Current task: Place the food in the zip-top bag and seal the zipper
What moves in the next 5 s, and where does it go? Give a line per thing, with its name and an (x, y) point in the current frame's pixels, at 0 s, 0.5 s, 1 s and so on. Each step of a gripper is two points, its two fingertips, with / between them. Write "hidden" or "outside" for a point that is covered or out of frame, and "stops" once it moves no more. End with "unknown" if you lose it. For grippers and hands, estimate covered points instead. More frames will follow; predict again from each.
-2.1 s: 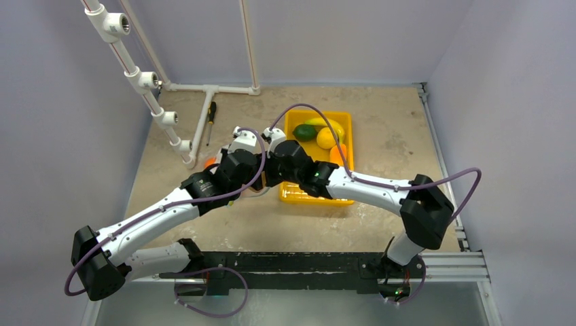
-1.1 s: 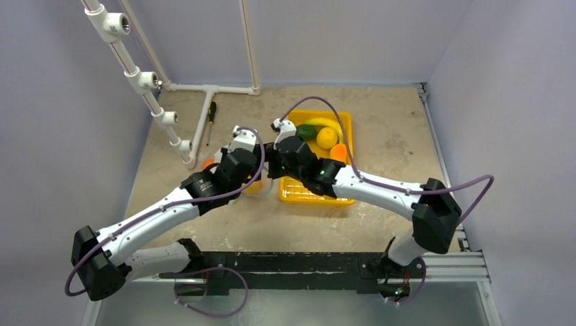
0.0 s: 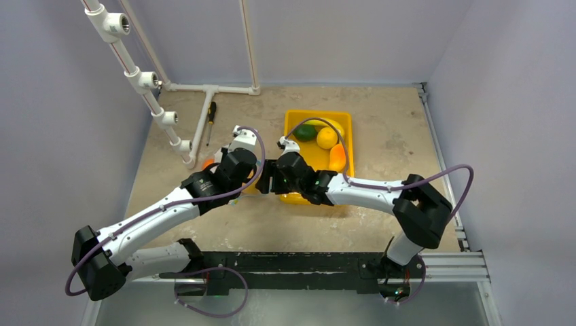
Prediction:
clear zip-top bag: (239, 175) (239, 175) (239, 173) (241, 160) (245, 169) (246, 160) (250, 155) (245, 149) (247, 147) (248, 144) (257, 160)
bright orange fruit: (211, 167) (211, 167) (214, 166) hidden hidden (240, 152) (242, 155) (234, 160) (240, 154) (246, 148) (260, 158)
red apple: hidden hidden hidden (253, 173) (252, 177) (257, 170) (259, 165) (253, 170) (251, 169) (250, 169) (267, 178)
pale orange peach: (251, 184) (251, 184) (252, 183) (242, 173) (243, 185) (245, 179) (248, 175) (244, 173) (242, 172) (241, 170) (254, 184)
robot's left gripper: (235, 159)/(235, 159) (235, 159)/(235, 159) (235, 159)/(235, 159) (227, 150)/(227, 150) (229, 158)/(229, 158) (239, 159)/(239, 159) (233, 147)/(233, 147) (229, 131)/(229, 131) (235, 126)/(235, 126) (236, 135)/(236, 135) (241, 155)/(241, 155)
robot's right gripper: (257, 185)/(271, 185) (262, 185)/(268, 186) (266, 183)/(266, 183) (255, 148)/(255, 148) (255, 151)/(255, 151) (258, 153)/(258, 153) (262, 136)/(262, 136) (268, 130)/(268, 130) (271, 128)/(271, 128) (269, 129)/(269, 129) (267, 143)/(267, 143)

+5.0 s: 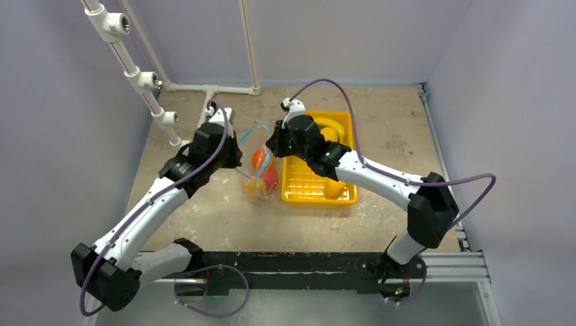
clear zip-top bag: (257, 161) (249, 158) (251, 159) (247, 158) (242, 158) (239, 164) stops
bright orange fruit: (261, 159) (249, 158) (255, 158) (251, 157) (247, 157) (245, 164) stops
red apple: (268, 178) (254, 177) (259, 176) (253, 176) (246, 176) (241, 182) stops
pale orange peach: (255, 186) (243, 184) (246, 185) (238, 182) (230, 180) (227, 186) stops
yellow lemon: (334, 187) (334, 187) (334, 187) (334, 187) (334, 187) (334, 187) (334, 187) (334, 187) (334, 187) (333, 185) (329, 171)
robot's left gripper: (241, 154)/(241, 154) (238, 149)/(238, 149) (235, 150)/(235, 150) (226, 137)/(226, 137) (225, 136)/(225, 136) (235, 143)/(235, 143) (239, 149)/(239, 149) stops
robot's right gripper: (267, 143)/(267, 143) (266, 140)/(266, 140) (268, 138)/(270, 137) (276, 138)/(285, 137) (290, 158)/(310, 159) (300, 172)/(325, 177) (311, 175)/(334, 187) (327, 173)/(348, 188) (327, 172)/(347, 186) (332, 176)/(339, 181) (328, 165)/(335, 169)

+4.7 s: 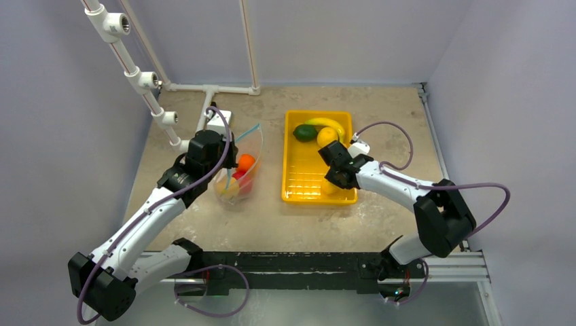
yellow lemon: (332, 184) (326, 160) (306, 128) (266, 132) (248, 144) (250, 156) (253, 163) (253, 167) stops
robot's right gripper: (332, 177)/(337, 179) (325, 151)/(332, 155) (307, 124)/(315, 126) (264, 126)/(271, 124) (246, 141)/(254, 139) (247, 150)/(255, 148) (246, 154)/(263, 151) (246, 145)/(268, 143) (272, 132)/(295, 133) (301, 140)/(324, 144) (316, 158)/(337, 161)

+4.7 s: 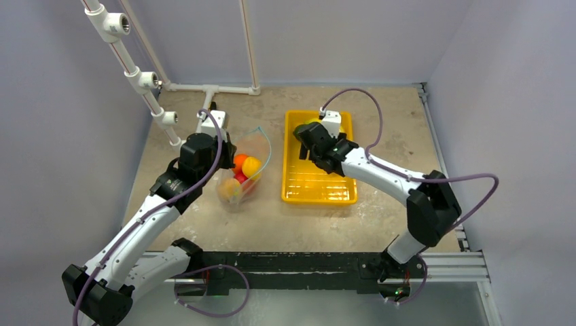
orange-yellow mango: hidden hidden hidden (337, 157) (337, 155) (330, 141) (303, 127) (269, 132) (254, 137) (251, 148) (248, 158)
robot's right gripper: (308, 150)/(330, 154) (320, 156)/(342, 160) (328, 151)/(349, 155) (331, 151)/(348, 154) (333, 151)/(343, 152) (329, 136)/(340, 138) (301, 114)/(312, 114) (267, 126)/(277, 125) (250, 134)/(260, 133) (246, 143)/(256, 144) (245, 152)/(255, 153)

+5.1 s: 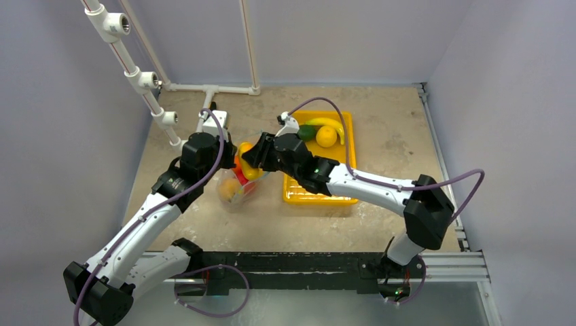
orange-yellow mango: (248, 160) (244, 165) (240, 169) stops
robot's right gripper: (245, 155)/(255, 156) (239, 156)/(258, 158) (243, 148)/(262, 150) (269, 128)/(289, 132) (290, 125)/(311, 132) (297, 133)/(318, 141) (296, 127)/(315, 137) (297, 126)/(317, 138) (299, 128)/(314, 138) (303, 126)/(319, 136) (293, 121)/(311, 125)

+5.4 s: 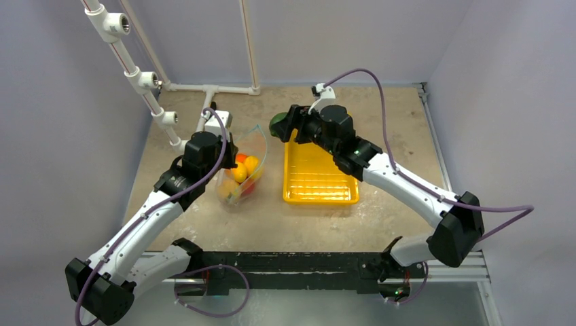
green avocado: (282, 125) (265, 136) (260, 148) (254, 160) stops
robot's right gripper: (274, 125)/(292, 123) (255, 139)/(272, 131) (243, 150)/(262, 141) (240, 150)/(264, 139) (243, 142)/(268, 133) (265, 131)/(293, 127) (303, 126)/(329, 129) (320, 134)/(345, 137) (323, 134)/(347, 136) (319, 136)/(342, 138) (323, 136)/(341, 138)

